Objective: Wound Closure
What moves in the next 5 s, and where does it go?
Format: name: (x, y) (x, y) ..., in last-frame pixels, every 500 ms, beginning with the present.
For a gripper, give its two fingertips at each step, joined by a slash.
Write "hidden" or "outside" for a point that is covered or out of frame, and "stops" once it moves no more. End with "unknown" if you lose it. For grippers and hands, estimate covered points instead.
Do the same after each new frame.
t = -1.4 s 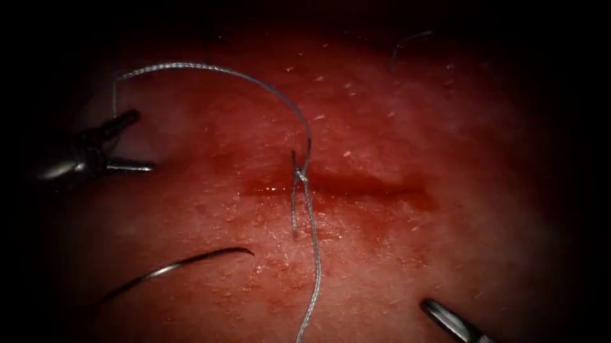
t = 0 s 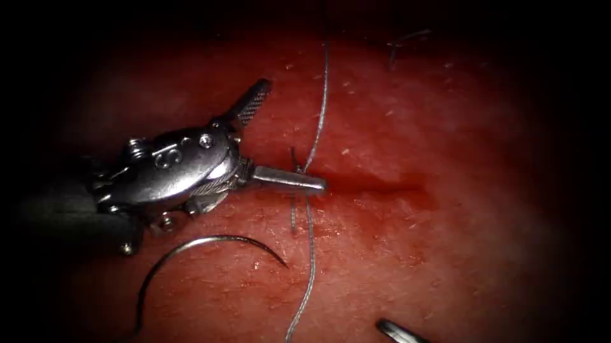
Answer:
curved metal suture needle: (193, 252) (193, 251) (193, 251) (193, 251) (193, 251) (193, 251) (192, 249) (189, 243) (187, 237) (184, 232) (184, 232)
braided suture thread: (307, 189) (305, 183) (303, 178) (301, 173) (300, 173) (302, 171) (301, 172) (299, 172) (296, 173) (294, 175) (294, 184)
left gripper: (267, 82)/(326, 185) (290, 75)/(328, 144) (312, 68)/(330, 102) (329, 61)/(331, 68) (326, 54)/(328, 61) (331, 57)/(333, 64) (327, 62)/(328, 70) (318, 65)/(319, 74) (309, 69)/(310, 79) (302, 73)/(303, 84) (303, 78)/(304, 89)
right gripper: (382, 320)/(377, 326) (378, 306)/(373, 312) (374, 292)/(370, 297) (367, 265)/(359, 284) (343, 205)/(322, 273) (310, 207)/(295, 254) (290, 222)/(287, 235) (293, 224)/(289, 236) (296, 225)/(291, 237) (299, 230)/(294, 241) (302, 251)/(296, 263)

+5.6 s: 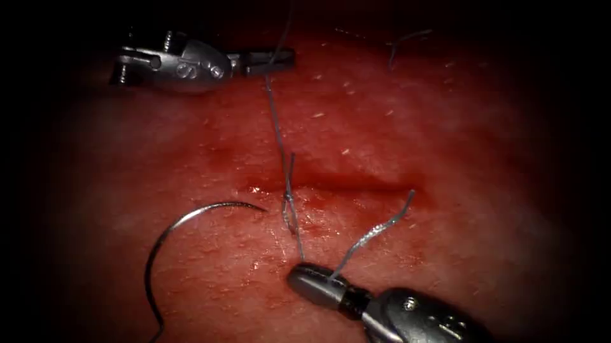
curved metal suture needle: (180, 229) (180, 226) (180, 226) (180, 226) (180, 226) (180, 226) (180, 226) (180, 226) (163, 226) (159, 228) (159, 229)
braided suture thread: (289, 191) (274, 122) (296, 159) (291, 190) (290, 195) (290, 195) (293, 195) (294, 208) (181, 92) (160, 132) (165, 150)
left gripper: (293, 54)/(294, 64) (272, 10)/(273, 19) (292, 48)/(295, 60) (298, 71)/(302, 88) (307, 65)/(310, 82) (314, 63)/(317, 81) (321, 75)/(324, 92) (241, 92)/(245, 108) (124, 101)/(182, 153) (108, 218)/(145, 307) (125, 305)/(200, 315)
right gripper: (294, 267)/(288, 277) (313, 292)/(307, 298) (355, 249)/(338, 282) (348, 167)/(312, 234) (300, 100)/(253, 157) (268, 85)/(215, 130) (259, 85)/(228, 106) (307, 80)/(269, 130) (389, 131)/(350, 191) (419, 157)/(381, 216) (416, 167)/(377, 226)

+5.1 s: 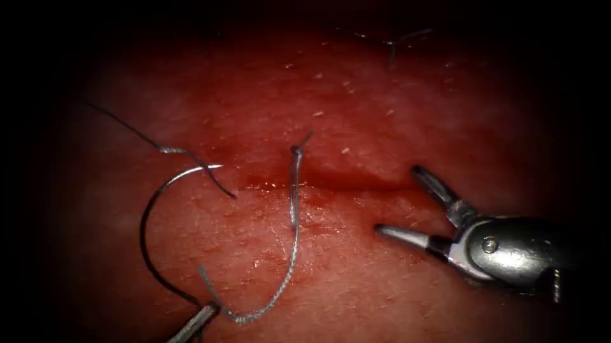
left gripper: (129, 319)/(215, 308) (163, 286)/(221, 284) (197, 252)/(226, 261) (234, 226)/(241, 243) (277, 240)/(286, 260) (299, 305)/(310, 327) (310, 328)/(320, 342) (314, 316)/(325, 334) (318, 303)/(329, 327) (218, 319)/(232, 335) (118, 335)/(134, 342)
right gripper: (414, 169)/(375, 228) (400, 173)/(361, 233) (386, 178)/(346, 239) (361, 179)/(321, 240) (303, 163)/(267, 223) (285, 152)/(253, 214) (266, 153)/(237, 220) (255, 146)/(226, 213) (244, 139)/(215, 207) (264, 141)/(230, 210) (284, 144)/(245, 213)

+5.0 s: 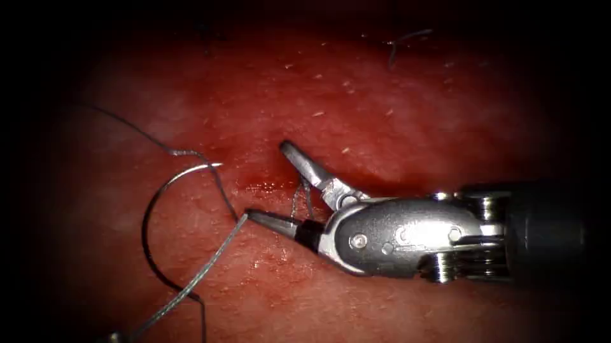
curved metal suture needle: (161, 227) (161, 227) (166, 225) (165, 224) (164, 224) (164, 224) (164, 224) (164, 223) (159, 215) (129, 196) (173, 187)
braided suture thread: (176, 152) (176, 152) (177, 148) (177, 148) (177, 148) (177, 148) (177, 148) (177, 146) (180, 141) (180, 147) (237, 124)
left gripper: (118, 335)/(134, 342) outside (43, 214)/(80, 253) outside outside (134, 152)/(203, 274) (163, 142)/(203, 235) (182, 156)/(195, 229) (189, 162)/(188, 202) (184, 160)/(180, 181) (240, 140)/(239, 159)
right gripper: (284, 144)/(245, 213) (334, 154)/(294, 226) (334, 156)/(294, 229) (335, 159)/(295, 231) (340, 166)/(300, 239) (349, 176)/(308, 249) (334, 185)/(292, 255) (318, 192)/(278, 262) (316, 197)/(276, 267) (313, 201)/(274, 271) (322, 204)/(282, 275)

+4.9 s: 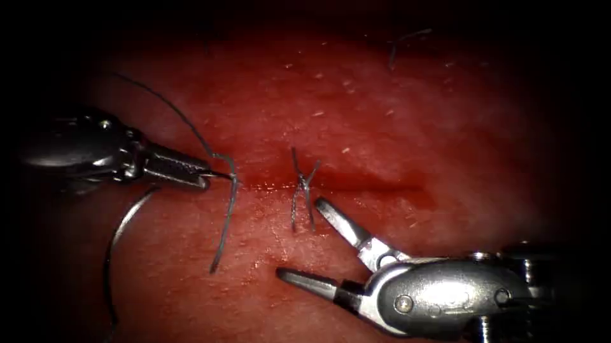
curved metal suture needle: (141, 204) (299, 118) (243, 101) (247, 114) (251, 126) (247, 144) (237, 166) (241, 183) (297, 184) (353, 185) (387, 174)
braided suture thread: (208, 151) (351, 17) (289, 48) (281, 52) (273, 56) (260, 64) (244, 76) (234, 87) (248, 95) (262, 103) (269, 109)
left gripper: (209, 167)/(207, 185) (363, 34)/(368, 57) (270, 0)/(278, 17) (261, 10)/(274, 28) (252, 19)/(270, 39) (239, 32)/(259, 54) (225, 47)/(244, 70) (211, 66)/(232, 101) (199, 98)/(233, 189) (188, 131)/(234, 277) (243, 107)/(311, 284)
right gripper: (317, 201)/(277, 272) (343, 213)/(304, 287) (462, 194)/(411, 273) (365, 223)/(322, 284) (269, 252)/(234, 294) (250, 245)/(211, 287) (282, 214)/(232, 268) (318, 191)/(261, 251) (365, 195)/(328, 240) (412, 200)/(394, 229) (452, 192)/(443, 215)

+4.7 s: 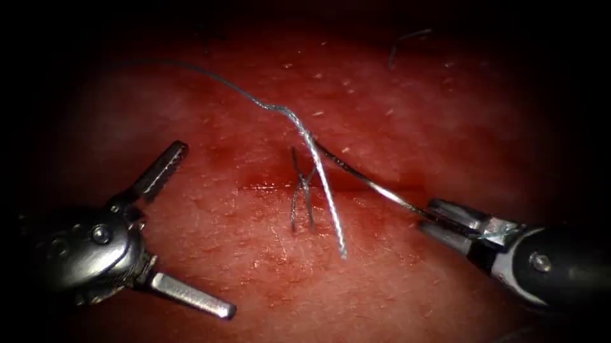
curved metal suture needle: (375, 186) (394, 167) (404, 160) (402, 169) (399, 177) (391, 184) (386, 180) (378, 170) (342, 175) (330, 191) (345, 204)
braided suture thread: (267, 107) (270, 110) (226, 106) (156, 97) (153, 100) (153, 100) (154, 100) (159, 100) (133, 177) (113, 225) (115, 220)
left gripper: (183, 144)/(234, 313) (283, 83)/(363, 265) (365, 50)/(446, 217) (395, 80)/(439, 205) (391, 137)/(410, 234) (390, 171)/(397, 228) (383, 171)/(388, 201) (373, 162)/(377, 182) (344, 166)/(350, 186) (341, 180)/(347, 200) (362, 193)/(368, 211)
right gripper: (431, 202)/(420, 225) (466, 186)/(458, 209) (484, 183)/(476, 206) (479, 194)/(471, 218) (476, 202)/(468, 227) (476, 203)/(461, 237) (493, 182)/(460, 239) (509, 181)/(453, 250) (534, 159)/(462, 219) (512, 144)/(449, 193) (455, 150)/(413, 192)

